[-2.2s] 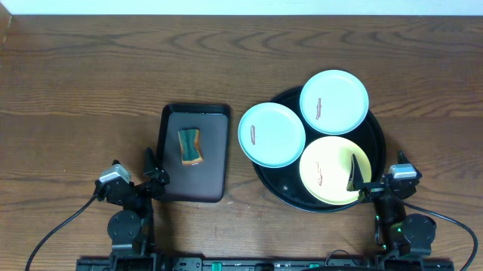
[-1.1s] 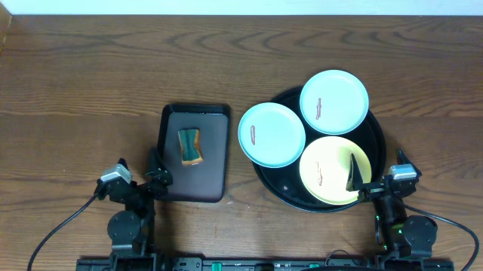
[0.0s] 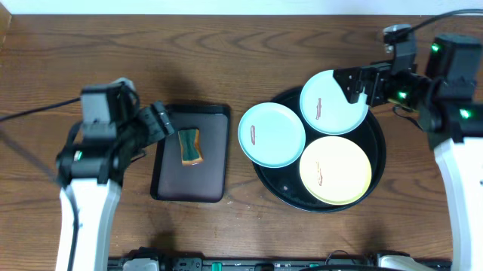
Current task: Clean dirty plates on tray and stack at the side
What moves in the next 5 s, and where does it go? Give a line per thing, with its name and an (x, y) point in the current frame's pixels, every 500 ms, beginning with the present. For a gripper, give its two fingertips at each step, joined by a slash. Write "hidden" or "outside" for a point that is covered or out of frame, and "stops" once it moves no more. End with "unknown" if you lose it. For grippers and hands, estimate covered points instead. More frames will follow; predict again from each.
green and orange sponge: (190, 146) (190, 146) (190, 146) (190, 148) (190, 151) (190, 151) (191, 154) (194, 142) (210, 127) (245, 126) (261, 130)
robot's left gripper: (144, 119)/(175, 108) (168, 135)/(184, 130) (188, 137)/(189, 136) (179, 140)/(195, 136) (192, 156)/(194, 156) (182, 143)/(198, 139) (193, 145)/(194, 145) (195, 132)/(196, 132) (210, 120)/(211, 120) (248, 112)/(250, 112) (265, 130)/(267, 130)
robot's right gripper: (334, 73)/(368, 68) (299, 108)/(321, 107) (301, 108)/(323, 106) (301, 109)/(323, 107) (301, 109)/(324, 108) (301, 110)/(324, 108) (302, 114)/(325, 113) (304, 126)/(314, 126) (297, 132)/(301, 132) (303, 133)/(303, 133) (305, 134)/(305, 134)

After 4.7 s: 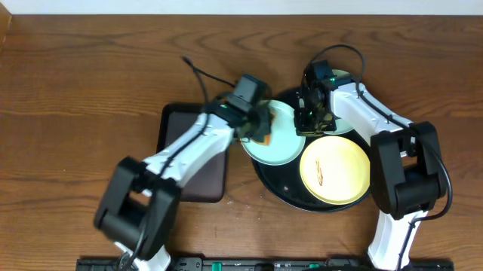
green and orange sponge: (261, 127) (261, 132) (272, 120) (285, 117) (285, 125) (257, 128) (224, 131) (192, 135) (186, 144) (181, 153) (180, 154)
light blue plate: (272, 132) (274, 132) (277, 129) (280, 128) (280, 133) (279, 135) (286, 126) (293, 117) (292, 112) (291, 106) (294, 100)
yellow plate: (335, 170) (335, 170) (335, 170) (335, 170) (338, 169) (340, 168) stops
robot's left gripper: (265, 122)/(266, 122) (256, 127)/(257, 127) (261, 112)/(262, 112) (287, 114)/(288, 114) (289, 123)/(290, 122) (254, 124)/(255, 124) (234, 116)/(235, 115) (191, 124)/(193, 124) (176, 139)/(178, 139) (167, 140)/(184, 133) (161, 142)/(190, 131)
robot's right gripper: (305, 134)/(305, 134) (305, 134)/(305, 134) (308, 134)/(308, 134) (310, 133)/(310, 133) (310, 132)/(310, 132) (309, 132)/(309, 132) (310, 131)/(310, 131) (326, 109)/(326, 109) (328, 96)/(328, 96) (316, 96)/(316, 96) (323, 90)/(323, 90)

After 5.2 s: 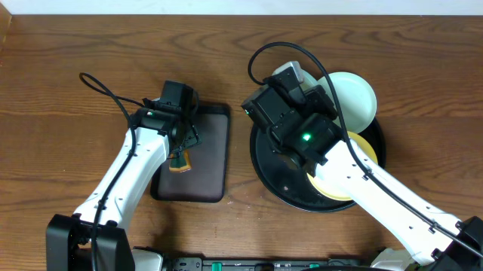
light blue plate: (296, 98) (294, 98) (296, 105) (334, 102) (393, 95) (412, 113) (431, 131) (438, 138) stops
light blue plate: (343, 105) (343, 105) (343, 105) (343, 105) (343, 105) (343, 105) (343, 105) (343, 105) (335, 103) (325, 102) (326, 102)
yellow plate: (342, 165) (341, 165) (341, 165) (341, 165) (341, 165) (341, 165) (341, 165) (340, 165) (328, 158) (310, 150) (302, 156)
robot's right gripper: (320, 90)/(320, 90) (318, 87)/(318, 87) (316, 92)/(316, 92) (352, 91)/(352, 91) (475, 120)/(475, 120) (464, 156)/(469, 163) (391, 115)/(408, 124) (364, 148)/(381, 155) (366, 159)/(366, 159) (332, 153)/(332, 153) (329, 159)/(333, 159)

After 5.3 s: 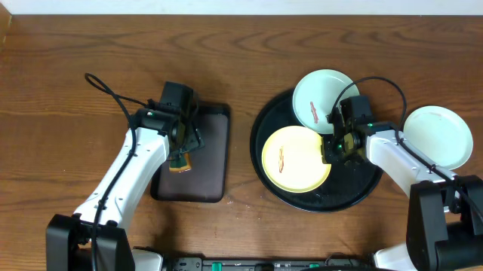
green and orange sponge: (180, 154) (180, 154) (187, 154) (191, 156) (193, 156) (195, 151) (201, 139) (266, 126) (295, 152) (278, 149) (274, 159)
robot's left gripper: (165, 144)/(194, 135) (171, 140)/(190, 135) (186, 140)/(188, 140) (183, 154)/(197, 150) (191, 158)/(196, 157) (188, 141)/(196, 139) (196, 140)/(197, 140) (272, 121)/(274, 121) (296, 150)/(297, 150) (277, 145)/(278, 144) (291, 158)/(292, 158)

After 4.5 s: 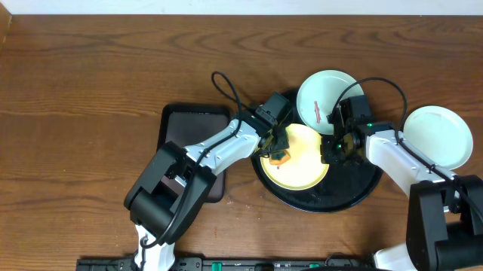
green and orange sponge: (278, 149) (274, 159) (277, 161) (284, 152) (278, 145) (279, 141) (288, 142) (298, 143) (275, 144) (236, 138) (216, 140)
light blue plate: (331, 102) (331, 102) (335, 103) (341, 105) (341, 105) (342, 105) stops
robot's left gripper: (277, 145)/(278, 144) (291, 158)/(292, 158) (271, 157)/(273, 157) (301, 148)/(302, 148) (296, 141)/(297, 142) (279, 131)/(281, 131) (306, 135)/(307, 135) (309, 139)/(310, 139) (270, 142)/(271, 142) (252, 132)/(253, 131) (203, 141)/(206, 141)

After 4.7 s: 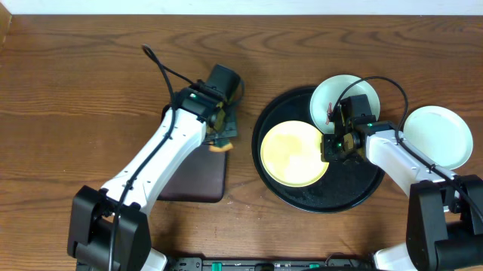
green and orange sponge: (220, 136) (213, 143) (207, 150) (201, 157) stops
yellow plate: (294, 154) (299, 148) (303, 143) (308, 137) (311, 127) (312, 121) (311, 121) (305, 120) (300, 122) (347, 111) (410, 112)
robot's left gripper: (223, 127)/(225, 127) (196, 146)/(208, 145) (185, 125)/(215, 122) stops
robot's right gripper: (327, 153)/(327, 153) (327, 153)/(327, 153) (339, 130)/(339, 130) (341, 126)/(341, 126) (338, 121)/(338, 121) (331, 116)/(331, 116) (330, 116)/(330, 116) (327, 116)/(327, 116) (326, 115)/(326, 115) (360, 112)/(360, 112) (461, 142)/(461, 142)

